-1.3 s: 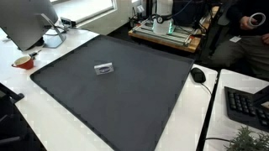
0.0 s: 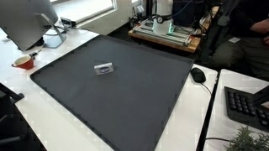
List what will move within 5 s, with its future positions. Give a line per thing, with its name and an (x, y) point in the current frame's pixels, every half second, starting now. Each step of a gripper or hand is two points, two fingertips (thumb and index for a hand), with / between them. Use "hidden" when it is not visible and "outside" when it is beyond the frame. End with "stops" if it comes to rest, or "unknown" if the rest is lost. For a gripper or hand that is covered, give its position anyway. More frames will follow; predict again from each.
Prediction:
human hand on the left: (267, 23)/(267, 32) (266, 24)/(264, 34) (264, 29)/(263, 36) (261, 29)/(261, 36) (258, 20)/(253, 30) (259, 26)/(257, 33) (259, 25)/(258, 34) (257, 23)/(256, 35) (256, 26)/(254, 37) (253, 30)/(252, 40) (250, 35)/(250, 44)
gripper: outside outside (136, 1)/(155, 2) (130, 11)/(148, 12) (121, 22)/(136, 22) (119, 24)/(134, 24) (121, 41)/(130, 36) (121, 47)/(128, 40) (124, 56)/(124, 49) (122, 59)/(122, 51) (122, 63)/(120, 55)

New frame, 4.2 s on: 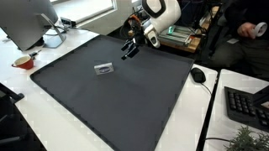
small white box with purple oval logo: (104, 69) (104, 69) (104, 69) (104, 69) (104, 69) (104, 69) (104, 69) (102, 66) (101, 64) stops
human hand on the left: (255, 27)/(253, 38) (252, 32)/(251, 42) (249, 37)/(249, 45) (248, 40)/(247, 49) (246, 40)/(246, 49) (247, 40)/(246, 49) (249, 37)/(249, 46) (252, 32)/(251, 41) (255, 27)/(253, 37) stops
gripper: (123, 59)/(122, 51) (123, 61)/(121, 52) (121, 65)/(118, 57) (116, 70)/(114, 62) (114, 73)/(113, 66) (112, 72)/(111, 67) (112, 71)/(111, 69) (110, 69)/(109, 67) (110, 66)/(109, 64) stops

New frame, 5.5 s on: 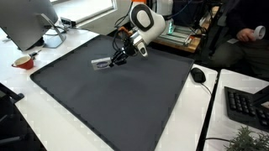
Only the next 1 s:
small white box with purple oval logo: (102, 64) (104, 66) (106, 68)
gripper: (110, 66)/(110, 64) (112, 69)/(111, 66) (114, 71)/(113, 68)

